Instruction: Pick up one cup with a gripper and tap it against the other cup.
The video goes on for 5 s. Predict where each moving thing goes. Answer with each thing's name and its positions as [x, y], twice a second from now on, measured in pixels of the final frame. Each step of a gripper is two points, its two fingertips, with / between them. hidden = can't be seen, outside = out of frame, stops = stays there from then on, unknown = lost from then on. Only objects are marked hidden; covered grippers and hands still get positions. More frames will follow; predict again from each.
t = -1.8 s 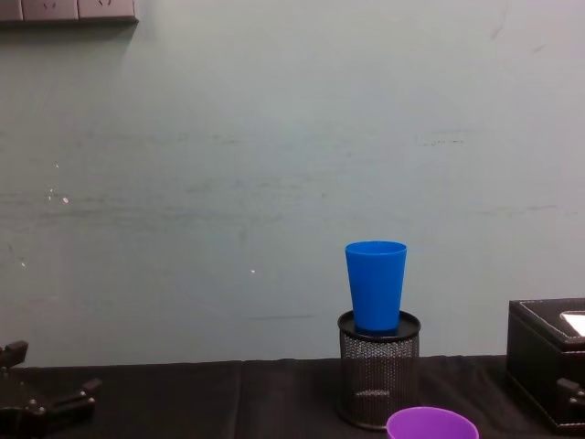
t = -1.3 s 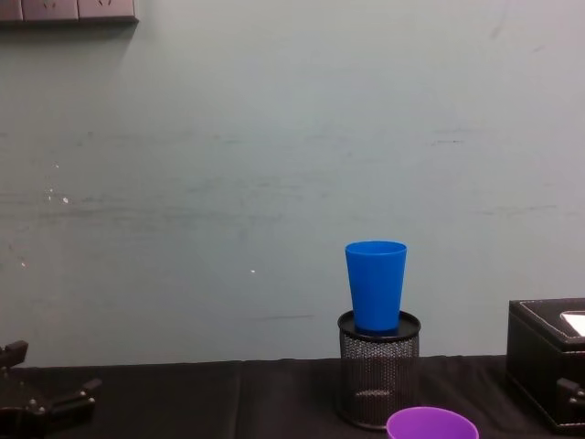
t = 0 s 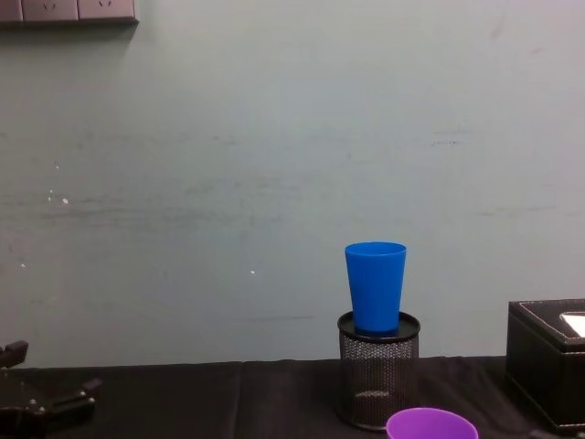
purple plastic cup: [430, 437] [430, 437] [430, 437] [431, 437] [428, 437] [415, 371] [405, 318] stops
robot's right gripper: outside outside/[479, 437] outside/[449, 421] outside/[437, 418] outside/[429, 416] [370, 329]/[412, 306] [356, 283]/[398, 265] stops

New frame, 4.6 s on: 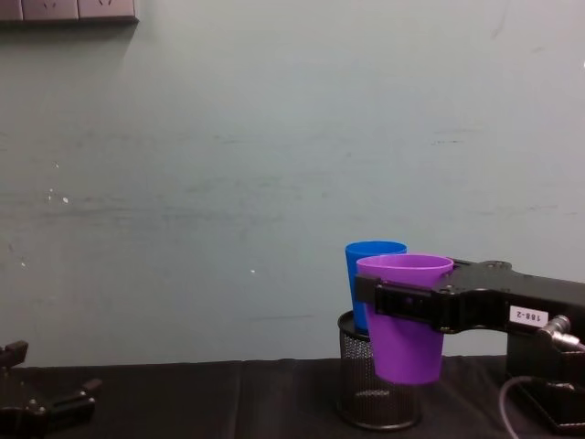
purple plastic cup: [406, 317] [406, 317] [406, 317] [406, 317] [407, 318] [406, 320] [398, 321] [391, 312] [395, 301] [398, 290] [397, 281]
robot's right gripper: [357, 286]/[399, 268] [357, 286]/[399, 268] [357, 286]/[399, 268] [357, 286]/[399, 268] [357, 286]/[399, 268] [361, 290]/[403, 273] [354, 292]/[394, 278] [348, 286]/[387, 273] [355, 273]/[394, 261] [360, 264]/[398, 254] [359, 255]/[396, 246]

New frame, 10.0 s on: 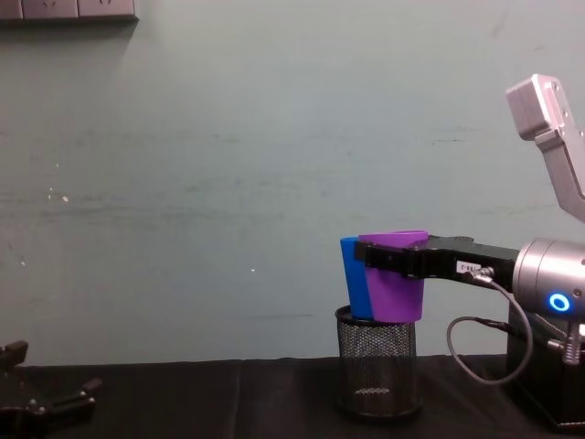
purple plastic cup: [395, 275] [393, 280] [391, 284] [389, 288] [407, 363] [417, 419] [422, 437] stops
robot's right gripper: [357, 249]/[394, 241] [357, 249]/[394, 241] [357, 249]/[394, 241] [349, 258]/[387, 249] [359, 318]/[401, 300] [373, 424]/[419, 393] outside/[421, 414] outside/[425, 412] outside/[430, 398] [421, 355]/[497, 327] [532, 400]/outside

